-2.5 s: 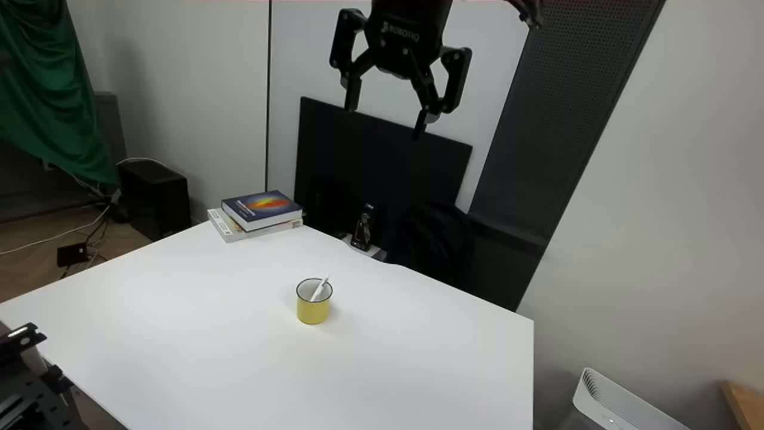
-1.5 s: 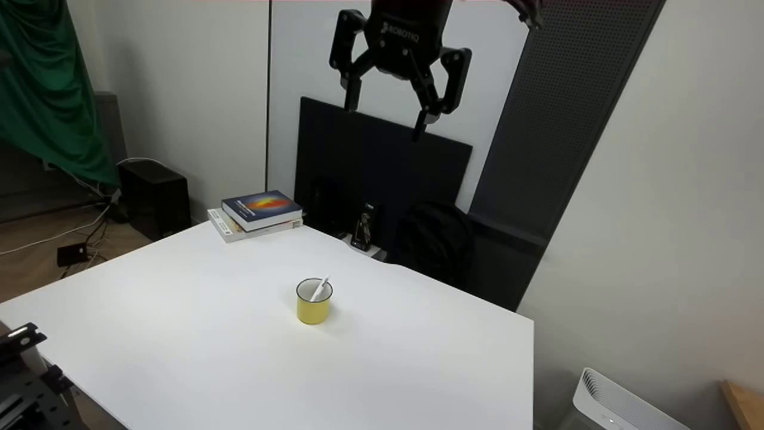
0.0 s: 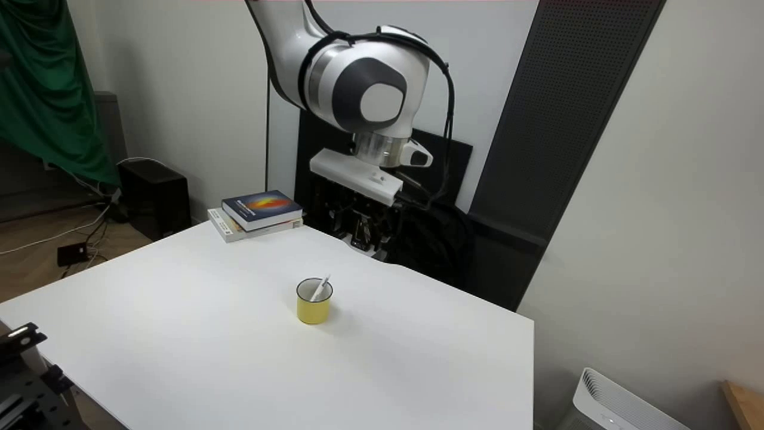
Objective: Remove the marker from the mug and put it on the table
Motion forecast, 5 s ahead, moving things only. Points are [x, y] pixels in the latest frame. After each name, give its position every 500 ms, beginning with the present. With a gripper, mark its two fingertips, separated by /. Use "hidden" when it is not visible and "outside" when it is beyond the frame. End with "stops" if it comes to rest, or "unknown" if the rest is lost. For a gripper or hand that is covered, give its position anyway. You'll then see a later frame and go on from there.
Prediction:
gripper: [377, 248]/[339, 229] [363, 223]/[329, 207] [363, 205]/[331, 190] [364, 230]/[333, 215] [357, 252]/[327, 236] [357, 256]/[328, 241] [357, 256]/[328, 241] [353, 261]/[324, 246] [342, 273]/[312, 260] [349, 274]/[320, 261] [351, 282]/[322, 270]

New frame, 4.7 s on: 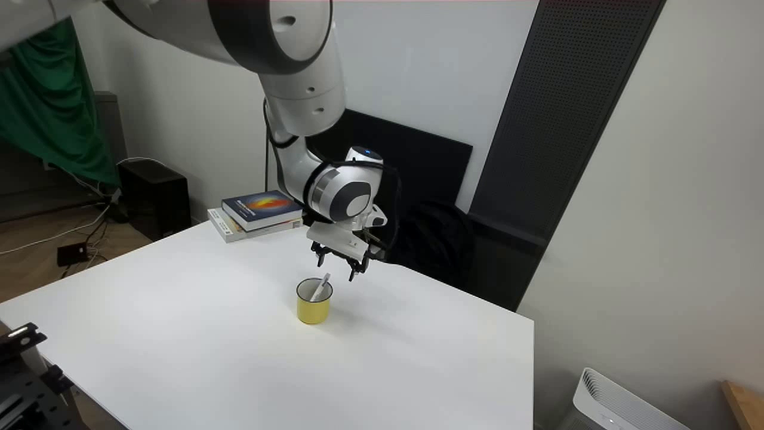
white marker with blue cap: [316, 295] [316, 295] [316, 295] [319, 293] [324, 290] [329, 287] [336, 271] [349, 260] [369, 269] [383, 301] [375, 320]
gripper: [351, 278]/[322, 265] [352, 283]/[324, 271] [350, 282]/[321, 271] [342, 281]/[324, 275] [337, 281]/[331, 280] [340, 280]/[335, 278] [349, 258]/[344, 256] [362, 243]/[357, 241] [382, 250]/[377, 249] [400, 283]/[395, 281] [391, 313]/[386, 311]

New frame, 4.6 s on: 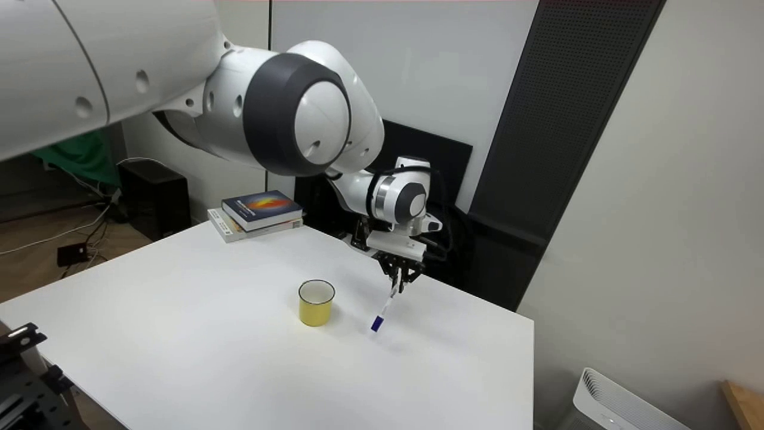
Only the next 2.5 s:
white marker with blue cap: [386, 308] [372, 323] [360, 336] [356, 340] [358, 344] [361, 346]
gripper: [401, 291]/[395, 289] [388, 315]/[383, 313] [378, 320]/[373, 318] [384, 321]/[368, 313] [392, 291]/[365, 280] [384, 257]/[357, 247]

